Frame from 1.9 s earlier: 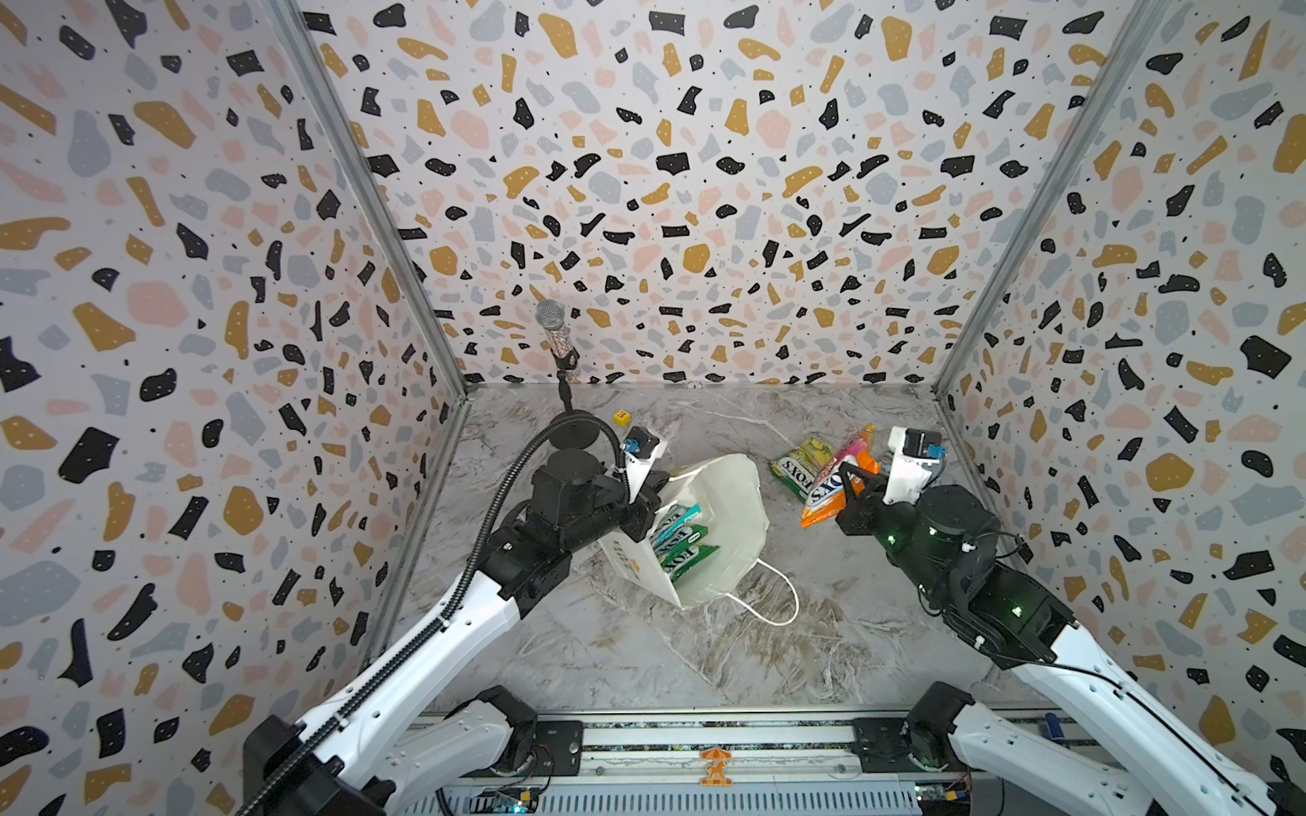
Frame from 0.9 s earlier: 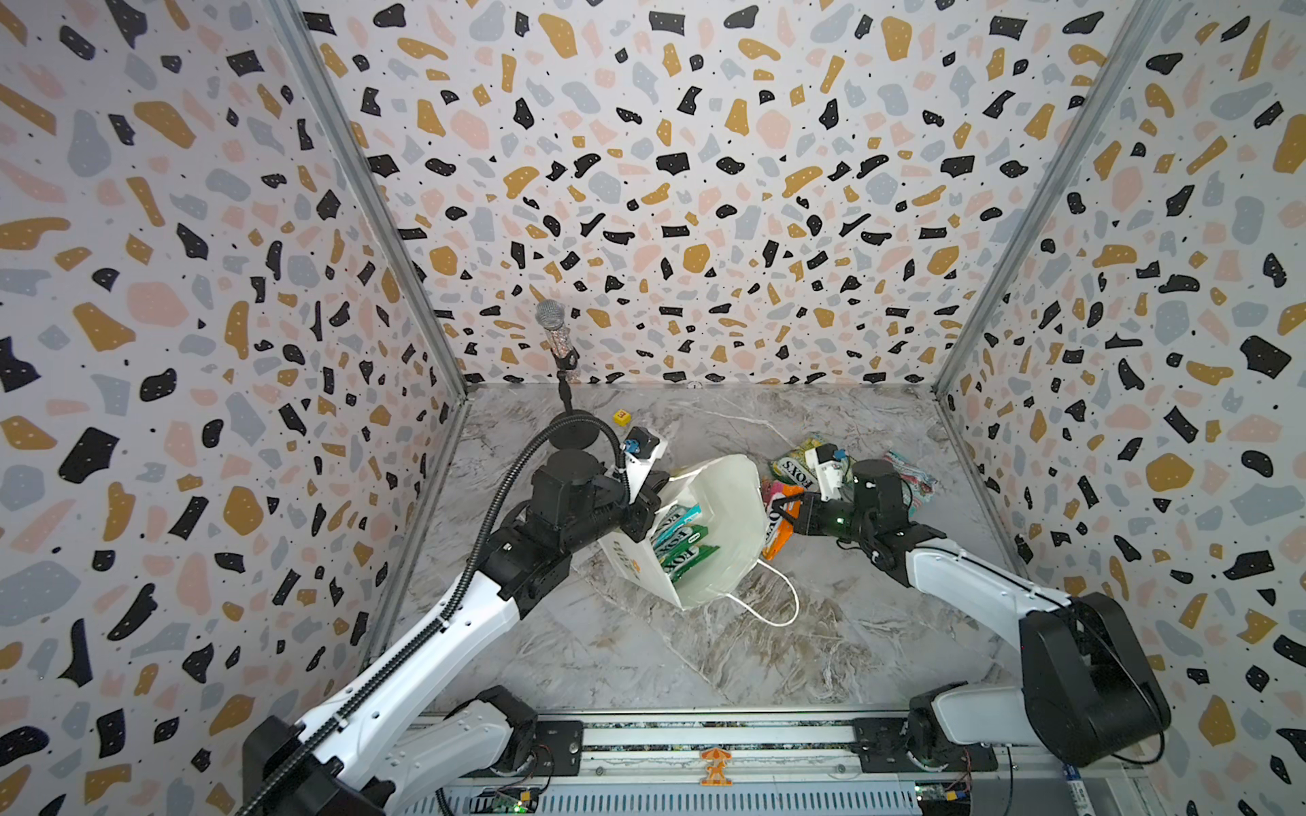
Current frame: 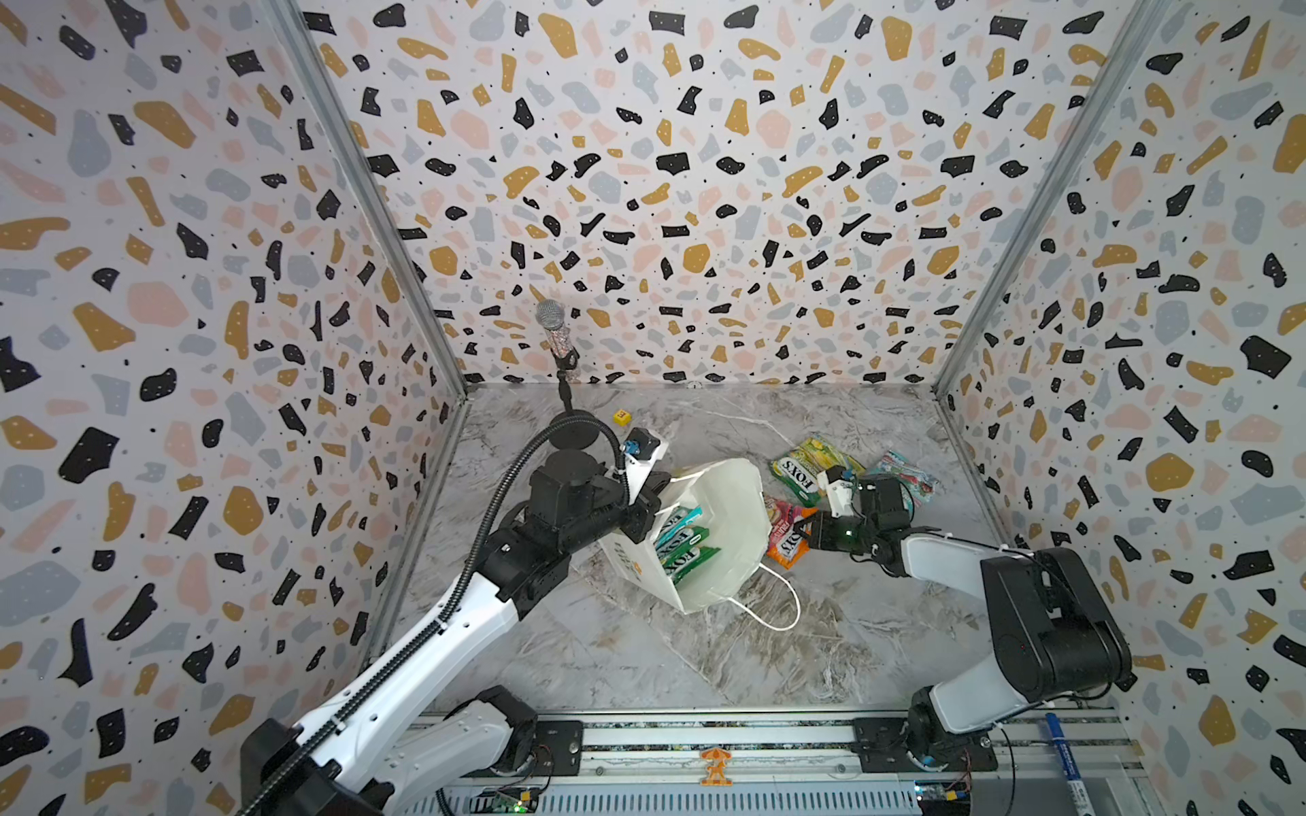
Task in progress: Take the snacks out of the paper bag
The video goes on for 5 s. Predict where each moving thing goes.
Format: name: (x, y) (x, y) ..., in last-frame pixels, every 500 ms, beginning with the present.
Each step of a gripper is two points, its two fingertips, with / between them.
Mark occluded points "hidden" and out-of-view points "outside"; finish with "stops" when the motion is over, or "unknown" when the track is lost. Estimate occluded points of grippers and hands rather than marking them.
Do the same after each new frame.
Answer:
white paper bag: (686, 532) (690, 541) (698, 555) (698, 555) (698, 555) (698, 555) (691, 555) (672, 552) stops
teal candy packet: (673, 526) (680, 537) (690, 551) (690, 551) (690, 551) (690, 551) (683, 551) hidden hidden hidden hidden
robot's left gripper: (669, 478)/(670, 480) (676, 483)/(677, 485) (692, 497)/(693, 498) (693, 498)/(694, 499) (693, 498)/(694, 500) (692, 498)/(693, 499) (686, 492)/(687, 493) (664, 488)/(666, 489) stops
robot's right gripper: (795, 528)/(795, 528) (802, 524)/(822, 526) (807, 497)/(825, 494) (760, 544)/(771, 532) (770, 544)/(788, 535) (772, 547)/(792, 539) (757, 568)/(759, 568) (721, 564)/(727, 563) (743, 550)/(758, 543) (704, 602)/(715, 592) (667, 584)/(677, 579)

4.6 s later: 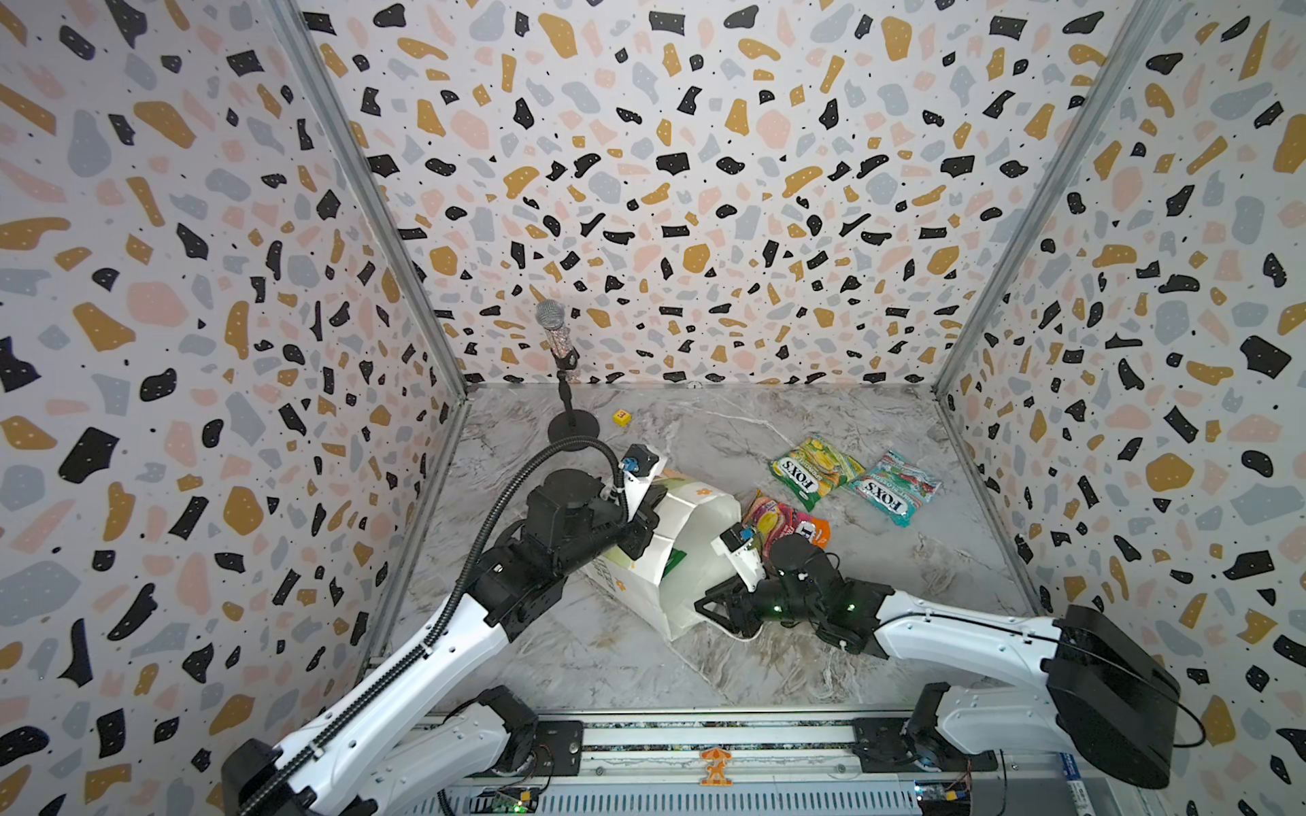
teal candy packet: hidden hidden hidden hidden hidden hidden (671, 534) (682, 543) (710, 549) (759, 541) (847, 512)
robot's right gripper: (696, 606)/(706, 596) (664, 576)/(675, 573) (651, 544)/(660, 547) (645, 524)/(657, 533) (643, 522)/(656, 531) (639, 521)/(641, 521) (653, 524)/(654, 524) (678, 531)/(678, 531) (709, 539)/(710, 539) (762, 532)/(762, 532) (847, 504)/(847, 504)

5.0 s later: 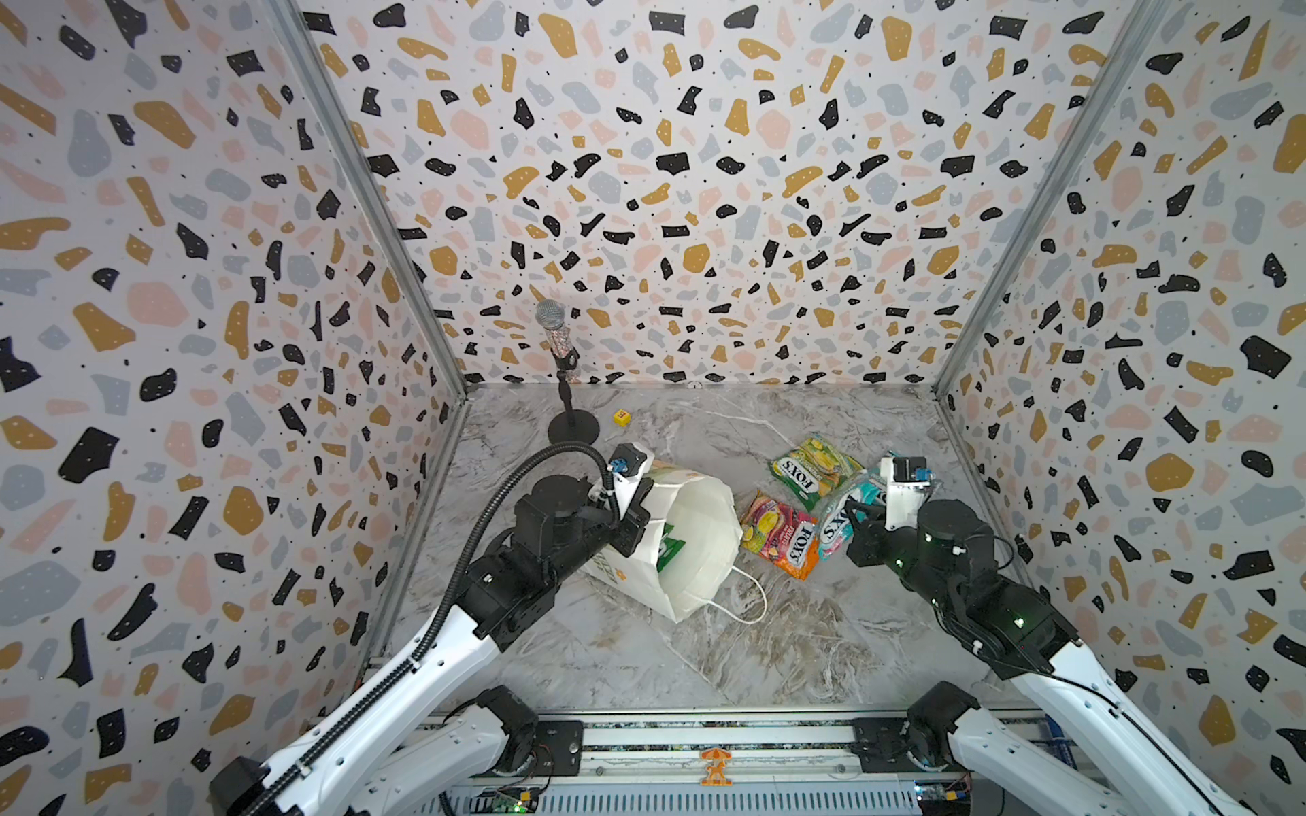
teal candy packet: (847, 512) (868, 520) (864, 530) (863, 540) (884, 561) stops
robot's right gripper: (847, 504)/(847, 504) (872, 511)/(872, 511) (871, 519)/(871, 520) (881, 528)/(895, 536) (903, 524)/(930, 539) (829, 522)/(850, 526) (722, 564)/(737, 555) (672, 583)/(687, 572) (658, 558)/(676, 556) (645, 547)/(662, 549) (638, 543)/(652, 545)

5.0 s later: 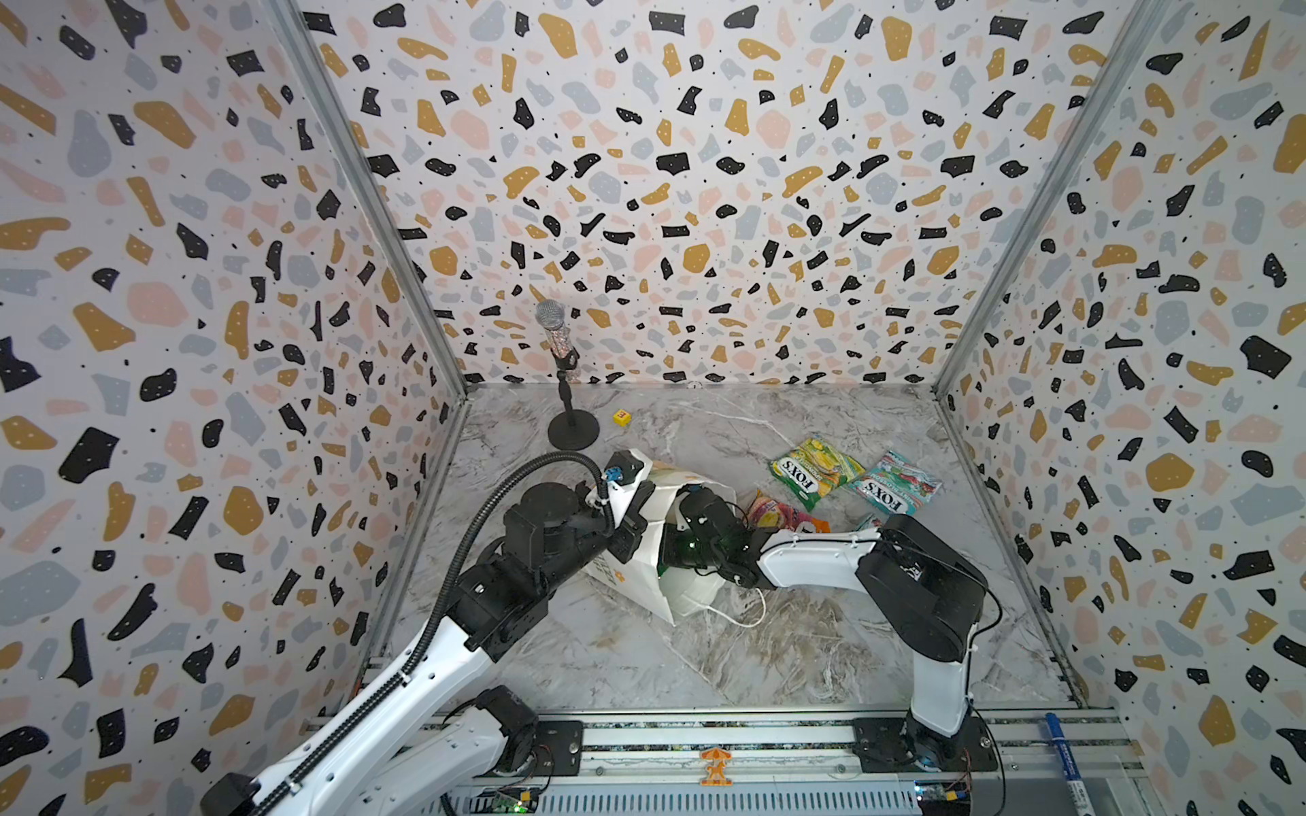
yellow-green candy packet: (655, 543) (653, 543) (657, 543) (675, 538) (714, 527) (777, 508) (802, 538) (778, 579) (756, 592) (747, 598) (749, 599)
robot's right gripper: (638, 543)/(652, 545) (646, 541)/(647, 541) (657, 541)/(658, 541) (686, 536)/(687, 536) (718, 530)/(719, 530) (796, 508)/(797, 507) (818, 540)/(819, 540) (786, 575)/(786, 575) (763, 591)/(763, 591) (771, 593)/(771, 593) (769, 596)/(785, 591)

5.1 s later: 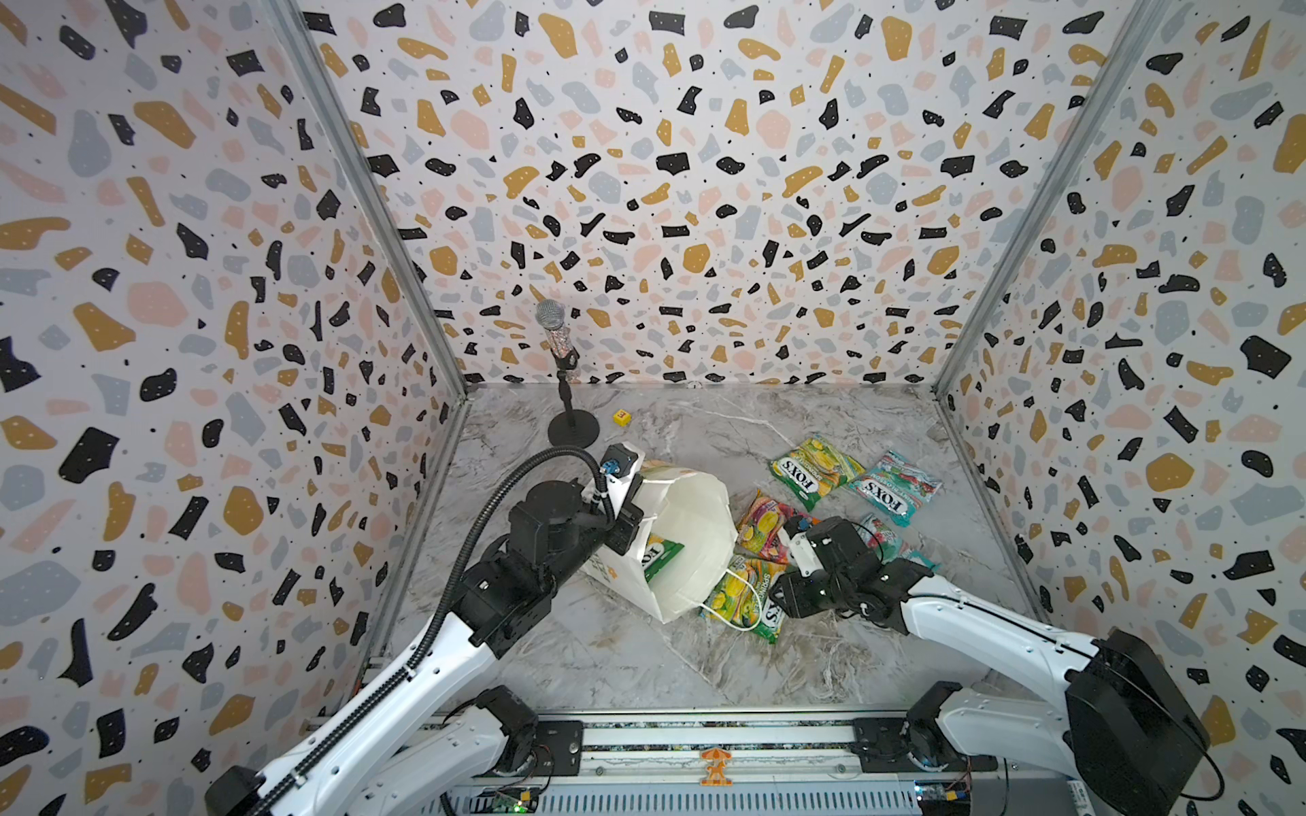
green candy packet: (657, 557) (657, 557) (657, 557) (657, 557) (655, 559) hidden hidden hidden (657, 546) (662, 545) (684, 537)
robot's right gripper: (769, 596)/(788, 590) (776, 576)/(803, 568) (725, 591)/(745, 577) (667, 591)/(687, 578) (655, 576)/(680, 571) (651, 571)/(677, 570) (647, 557)/(665, 560) (654, 555)/(655, 555) (655, 538)/(656, 538) (666, 529)/(667, 528) (687, 519)/(687, 518)

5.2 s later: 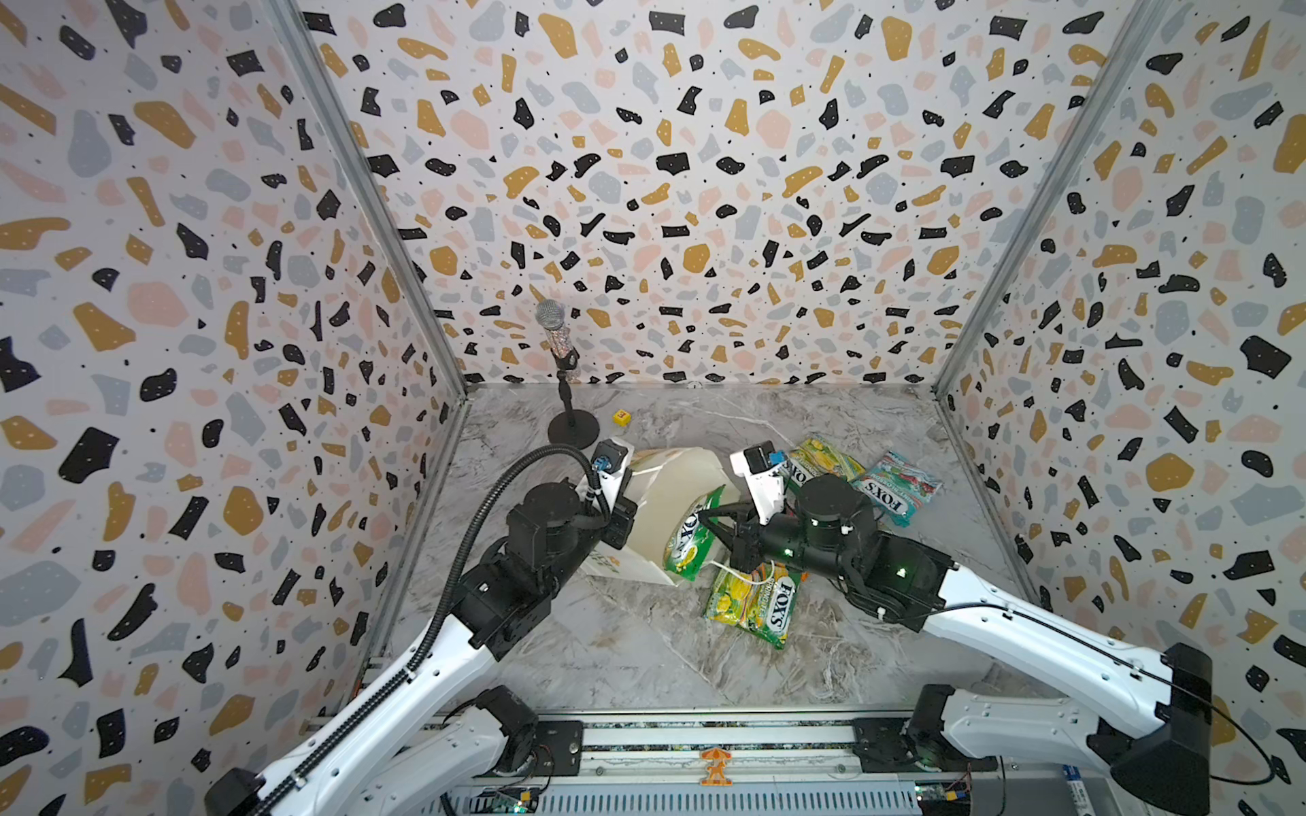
green candy packet: (694, 534) (755, 506) (797, 464) (768, 441) (731, 434) (727, 437) (731, 441) stops
robot's right gripper: (700, 514)/(700, 514) (756, 484)/(756, 484) (827, 433)/(828, 433) (772, 428)/(773, 428) (728, 408)/(728, 408) (738, 425)/(738, 426) (753, 437)/(755, 438) (753, 438)/(773, 441) (769, 433)/(790, 434) (767, 523)/(784, 520) (751, 563)/(756, 562)

